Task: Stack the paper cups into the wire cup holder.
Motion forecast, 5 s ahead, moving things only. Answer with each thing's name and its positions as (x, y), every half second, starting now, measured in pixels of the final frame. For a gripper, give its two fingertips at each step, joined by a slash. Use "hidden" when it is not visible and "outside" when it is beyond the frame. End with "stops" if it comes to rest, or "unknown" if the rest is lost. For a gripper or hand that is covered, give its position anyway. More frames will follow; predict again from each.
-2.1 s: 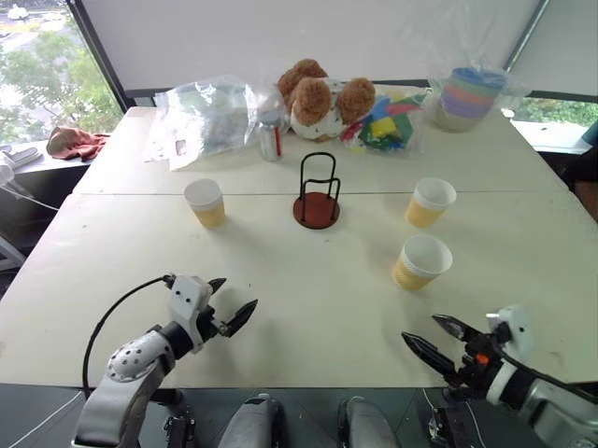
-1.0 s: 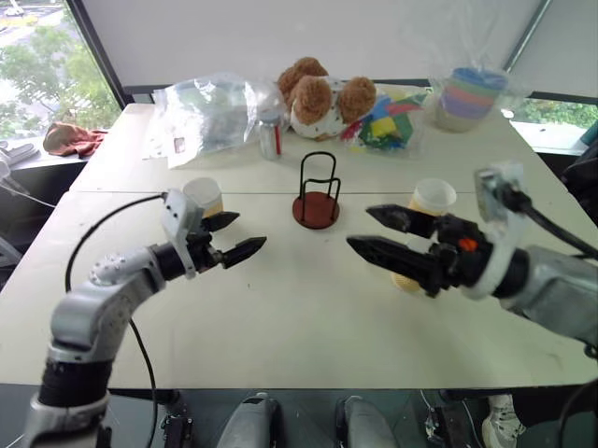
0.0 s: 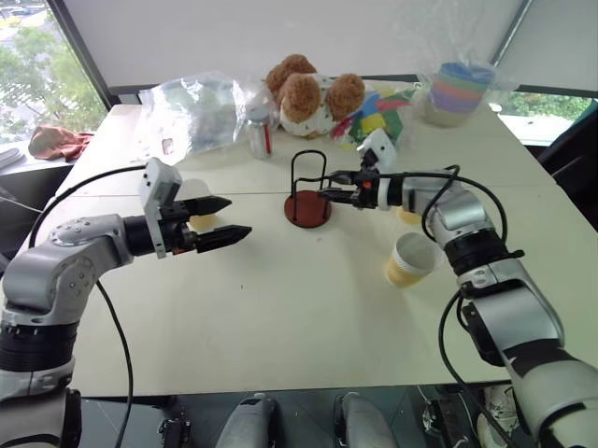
black wire cup holder with round wooden base: (308, 192) (306, 191) (307, 214) (307, 230) (307, 232) stops
yellow and white paper cup: (414, 259) (414, 259) (413, 259) (410, 257) (409, 256) (409, 255) (397, 246) (369, 225) (341, 204) (321, 209) (307, 228)
left gripper: (233, 202)/(252, 229) (228, 193)/(249, 221) (236, 188)/(254, 218) (249, 191)/(263, 223) (260, 206)/(268, 243) (271, 221)/(272, 264) (267, 230)/(268, 274) (254, 226)/(256, 267) (240, 222)/(245, 261) (235, 221)/(243, 259) (241, 211)/(249, 250)
right gripper: (326, 175)/(316, 192) (320, 177)/(317, 181) (317, 197)/(313, 201) (325, 214)/(321, 219) (372, 219)/(365, 231) (419, 224)/(409, 243) (423, 217)/(412, 236) (384, 197)/(377, 210) (345, 178)/(341, 185) (325, 170)/(323, 180) (360, 164)/(357, 181)

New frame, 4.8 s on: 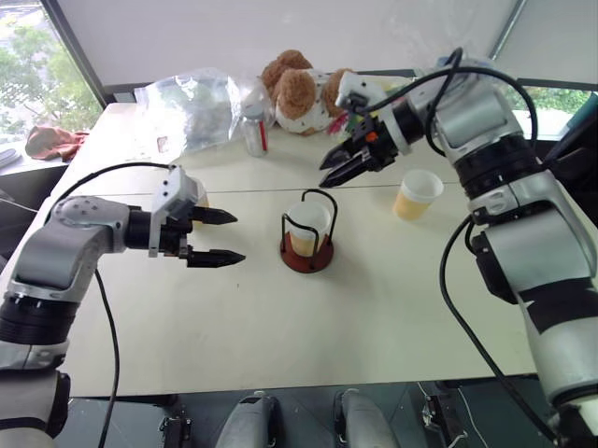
yellow and white paper cup: (307, 228) (307, 228) (303, 228) (307, 228) (306, 228) (307, 228) (309, 228) (312, 229) (314, 230) (318, 230) (320, 230)
yellow and white paper cup: (418, 194) (418, 194) (411, 194) (417, 194) (359, 144) (322, 179) (316, 201) (316, 213) (316, 226) (320, 226) (322, 226)
yellow and white paper cup: (190, 202) (190, 202) (185, 205) (190, 204) (188, 203) (191, 203) (193, 202) (196, 201) (198, 200) (207, 187) (217, 171)
left gripper: (238, 219)/(247, 257) (246, 200)/(253, 239) (251, 184)/(261, 225) (247, 188)/(257, 226) (231, 184)/(244, 219) (229, 189)/(244, 223) (211, 184)/(226, 220) (188, 176)/(203, 214) (164, 168)/(179, 207) (187, 170)/(197, 198) (210, 170)/(214, 184)
right gripper: (319, 169)/(318, 186) (422, 156)/(415, 175) (417, 189)/(410, 207) (414, 194)/(410, 202) (365, 145)/(361, 152) (332, 177)/(328, 185) (325, 181)/(320, 199) (323, 172)/(316, 204) (321, 163)/(313, 208) (350, 184)/(335, 227) (373, 193)/(354, 235)

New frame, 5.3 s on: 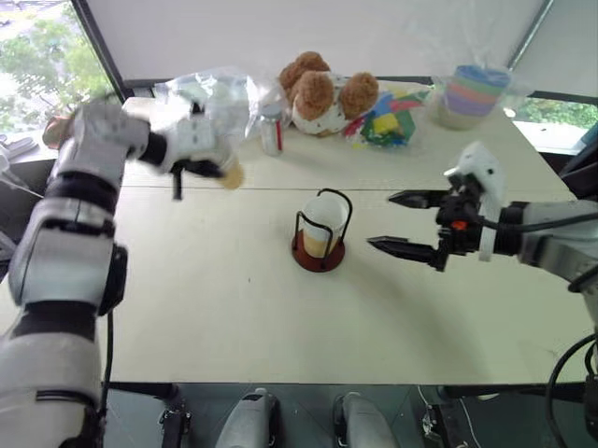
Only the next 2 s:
yellow and white paper cup: (222, 161) (314, 152) (315, 198) (320, 220) (315, 222)
left gripper: (224, 170)/(225, 175) (307, 158)/(309, 168) (310, 185)/(305, 205) (304, 171)/(297, 198) (245, 167)/(261, 183)
right gripper: (387, 198)/(366, 240) (437, 197)/(405, 232) (442, 206)/(408, 241) (441, 208)/(406, 239) (442, 207)/(406, 226)

